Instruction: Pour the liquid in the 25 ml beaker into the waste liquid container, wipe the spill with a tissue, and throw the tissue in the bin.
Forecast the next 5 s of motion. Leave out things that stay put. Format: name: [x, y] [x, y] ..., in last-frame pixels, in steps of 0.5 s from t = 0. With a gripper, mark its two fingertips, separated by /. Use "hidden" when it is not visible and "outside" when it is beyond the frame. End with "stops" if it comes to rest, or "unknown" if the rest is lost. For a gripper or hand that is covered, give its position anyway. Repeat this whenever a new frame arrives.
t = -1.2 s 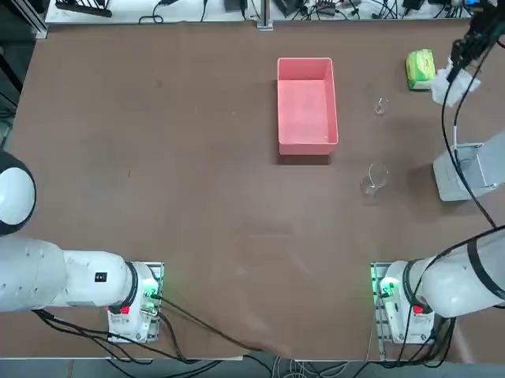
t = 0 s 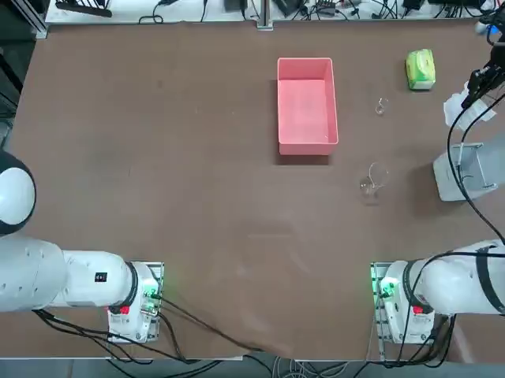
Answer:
white tissue: [468, 110] [473, 121] [478, 132] [483, 143] [484, 168] [484, 171] [483, 170] [481, 171] [473, 174] [468, 174] [466, 174]
right gripper: [463, 106]/[466, 108] [468, 117]/[471, 118] [474, 127]/[477, 128] [479, 137]/[482, 138] [483, 161]/[486, 161] [483, 165]/[486, 167] [481, 164]/[484, 166] [478, 163]/[487, 165] [479, 158]/[498, 159] [481, 126]/[502, 126] [476, 61]/[502, 57]

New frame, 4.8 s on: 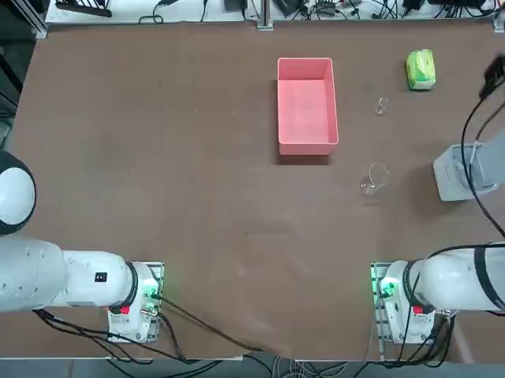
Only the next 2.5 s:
right gripper: [481, 98]/[503, 98] [476, 61]/[502, 57] outside outside outside outside

